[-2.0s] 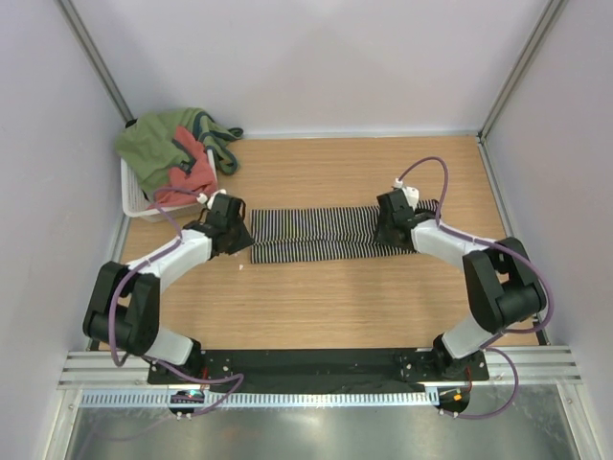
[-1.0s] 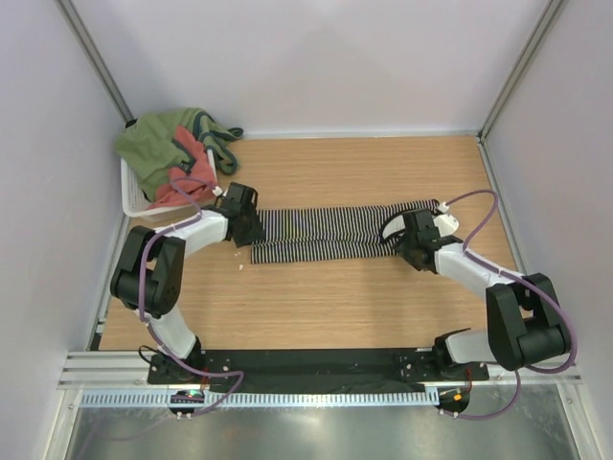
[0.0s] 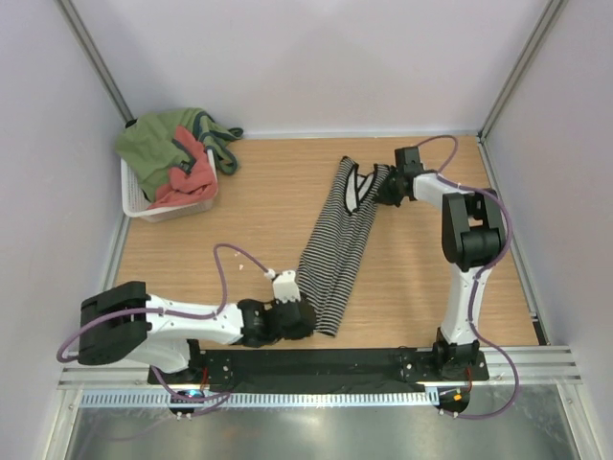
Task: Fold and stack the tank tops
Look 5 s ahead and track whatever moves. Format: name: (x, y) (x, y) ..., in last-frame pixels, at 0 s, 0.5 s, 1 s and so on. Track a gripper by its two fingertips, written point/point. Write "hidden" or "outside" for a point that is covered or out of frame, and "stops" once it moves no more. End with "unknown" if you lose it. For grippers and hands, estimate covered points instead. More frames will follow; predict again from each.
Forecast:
black-and-white striped tank top: (341, 245) (337, 234) (335, 236) (335, 237) (335, 237) (336, 233) (337, 230) (336, 208) (337, 199) (338, 194) (338, 191)
robot's left gripper: (303, 323)/(313, 322) (298, 326)/(325, 325) (284, 304)/(309, 301) (289, 307)/(310, 306) (292, 308)/(308, 307) (306, 310)/(306, 310) (316, 291)/(316, 291) (311, 256)/(311, 256) (314, 220)/(315, 220) (315, 202)/(315, 202) (316, 196)/(316, 196)
robot's right gripper: (376, 200)/(376, 200) (354, 177)/(358, 180) (359, 201)/(372, 206) (358, 279)/(373, 282) (352, 309)/(364, 311) (357, 315)/(357, 315) (360, 286)/(360, 286) (367, 248)/(367, 248) (372, 218)/(372, 218) (367, 199)/(367, 199) (364, 193)/(364, 193)

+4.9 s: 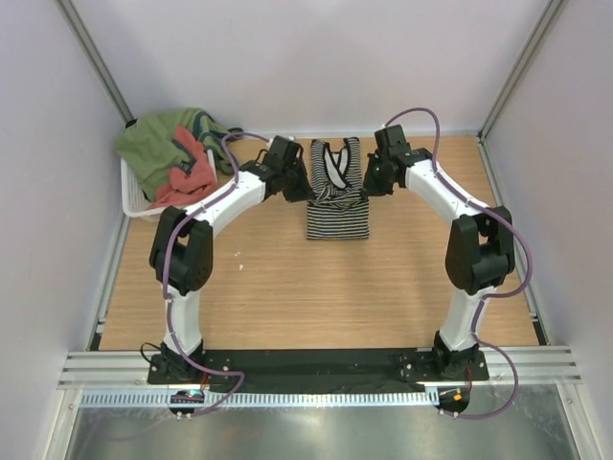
robot's left gripper: (315, 197)/(315, 196) (311, 190)/(321, 185) (302, 187)/(318, 179) (303, 191)/(319, 183) (323, 224)/(338, 219) (317, 228)/(332, 223) (311, 226)/(325, 222) (312, 232)/(327, 228) (317, 231)/(328, 228) (319, 233)/(319, 233) (304, 229)/(314, 227)
robot's right gripper: (364, 194)/(364, 194) (360, 183)/(369, 186) (356, 183)/(369, 188) (345, 189)/(345, 189) (333, 192)/(333, 192) (335, 181)/(338, 183) (355, 179)/(362, 182) (370, 218)/(381, 222) (368, 224)/(374, 227) (366, 228)/(367, 228) (365, 232)/(365, 232)

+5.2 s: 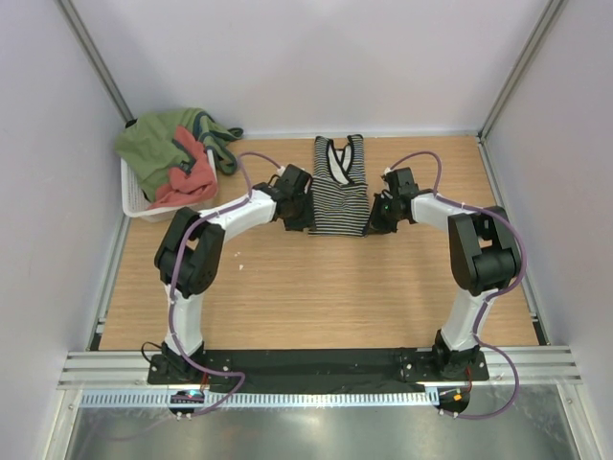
black-and-white striped tank top: (339, 189) (340, 189) (340, 199) (336, 221) (331, 246) (331, 250) (331, 253) (330, 245) (329, 234) (330, 233) (333, 253)
robot's left gripper: (305, 229)/(316, 228) (312, 236)/(315, 235) (312, 239)/(312, 239) (298, 276)/(298, 276) (302, 293)/(302, 293) (304, 290)/(304, 290) (304, 292)/(305, 292) (310, 280)/(310, 280) (301, 257)/(301, 257) (303, 249)/(303, 249) (308, 293)/(309, 293)
robot's right gripper: (365, 232)/(365, 232) (365, 231)/(365, 231) (367, 242)/(367, 242) (359, 270)/(359, 270) (367, 285)/(368, 285) (372, 274)/(372, 274) (375, 272)/(375, 272) (373, 253)/(373, 253) (366, 233)/(367, 233) (365, 228)/(365, 228) (376, 265)/(376, 265)

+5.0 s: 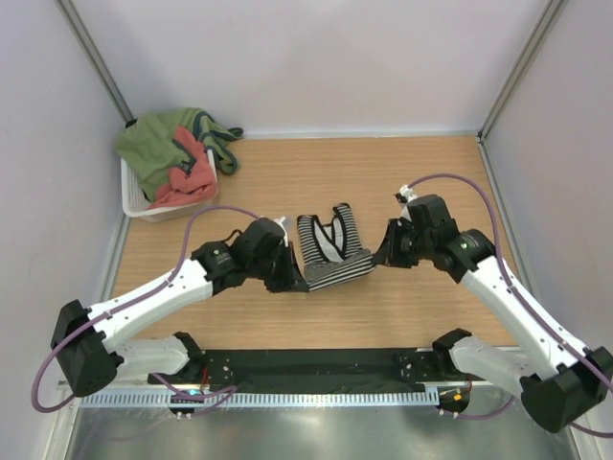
black-and-white striped tank top: (332, 250) (339, 261) (342, 261) (341, 237) (340, 216) (338, 204) (338, 204) (337, 205) (329, 234) (327, 250) (328, 252)
robot's left gripper: (308, 288)/(308, 288) (313, 302)/(313, 302) (311, 281)/(312, 281) (307, 245)/(308, 244) (295, 217)/(299, 213) (292, 208)/(301, 200) (291, 204)/(301, 197) (295, 207)/(306, 201) (288, 216)/(299, 210) (281, 242)/(294, 236) (284, 245)/(298, 238)
robot's right gripper: (374, 260)/(374, 260) (383, 275)/(383, 275) (378, 252)/(378, 252) (371, 216)/(371, 217) (347, 180)/(347, 180) (344, 169)/(344, 169) (344, 175)/(359, 184) (350, 194)/(369, 201) (341, 237)/(353, 239) (344, 239)/(363, 239) (335, 219)/(347, 217)

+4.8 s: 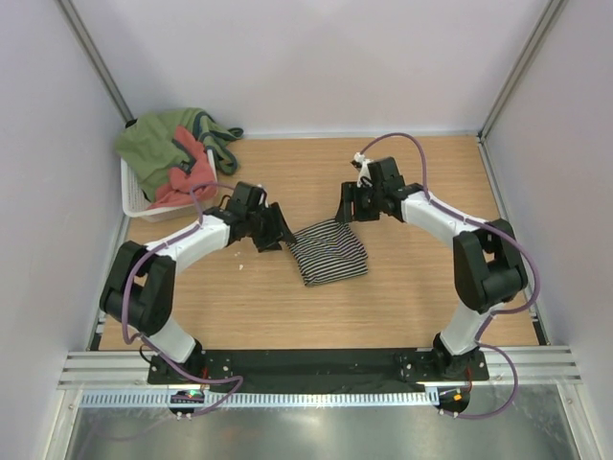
robot's left gripper: (283, 247)/(295, 240) (287, 246)/(300, 239) (295, 237)/(295, 237) (297, 225)/(297, 225) (304, 214)/(304, 214) (291, 211)/(306, 207) (302, 237)/(304, 236) (304, 256)/(305, 256) (297, 261)/(300, 260) (252, 239)/(273, 233) (266, 239)/(289, 237)
robot's right gripper: (336, 220)/(352, 219) (331, 221)/(342, 219) (334, 219)/(334, 219) (345, 213)/(345, 213) (351, 224)/(351, 224) (348, 214)/(362, 217) (314, 218)/(314, 218) (300, 223)/(300, 223) (302, 218)/(306, 223) (335, 218)/(358, 224) (343, 250)/(365, 255)

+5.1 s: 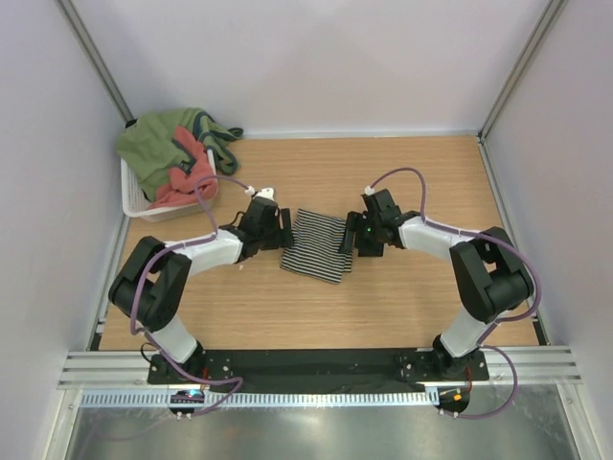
black-and-white striped tank top: (317, 246) (333, 244) (392, 240) (442, 236) stops
red tank top: (188, 174) (188, 174) (188, 174) (188, 174) (191, 177) (205, 189) (218, 199) (239, 207) (296, 233) (334, 261) (334, 261)
green tank top: (172, 149) (172, 149) (172, 149) (172, 149) (175, 151) (185, 161) (194, 170) (198, 177) (197, 178) (197, 178) (193, 176)
white laundry basket: (169, 176) (169, 176) (169, 176) (169, 176) (172, 179) (185, 192) (195, 203) (199, 208) (199, 208) (198, 207) (191, 203)
robot's left gripper: (270, 240)/(292, 238) (295, 249)/(314, 248) (285, 231)/(309, 230) (203, 190)/(226, 172) (187, 199)/(203, 182) (209, 195)/(209, 195) (236, 215)/(236, 214) (238, 206)/(239, 205) (288, 197)/(324, 196) (279, 230)/(294, 227) (247, 228)/(258, 222)
robot's right gripper: (340, 251)/(358, 254) (361, 247)/(361, 247) (444, 246)/(444, 246) (466, 239)/(480, 265) (468, 230)/(482, 257) (462, 227)/(477, 253) (448, 228)/(464, 252) (431, 227)/(448, 248) (424, 225)/(442, 244) (424, 224)/(442, 243) (372, 229)/(397, 238)

